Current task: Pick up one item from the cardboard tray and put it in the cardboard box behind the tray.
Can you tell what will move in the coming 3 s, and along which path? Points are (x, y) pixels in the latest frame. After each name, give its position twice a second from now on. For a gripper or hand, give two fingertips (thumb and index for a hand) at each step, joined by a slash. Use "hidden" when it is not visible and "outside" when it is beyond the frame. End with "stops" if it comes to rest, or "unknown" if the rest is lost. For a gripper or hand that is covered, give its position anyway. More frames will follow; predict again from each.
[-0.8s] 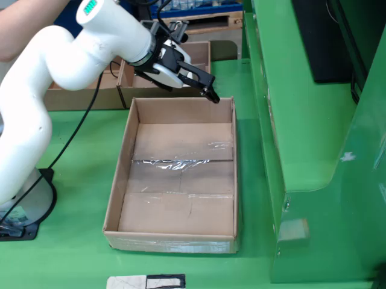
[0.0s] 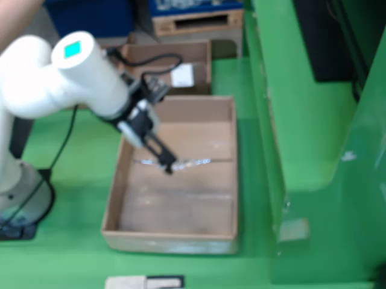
black smartphone: hidden hidden hidden (51, 8) (52, 43) (56, 84) (63, 92)
human hand on the right: outside outside outside (22, 21)/(65, 2) (24, 52)/(67, 36) (27, 85)/(70, 73) (26, 88)/(74, 78)
robot's right gripper: (131, 135)/(169, 170) (90, 167)/(113, 219) (48, 188)/(52, 250) (36, 188)/(36, 249) stops

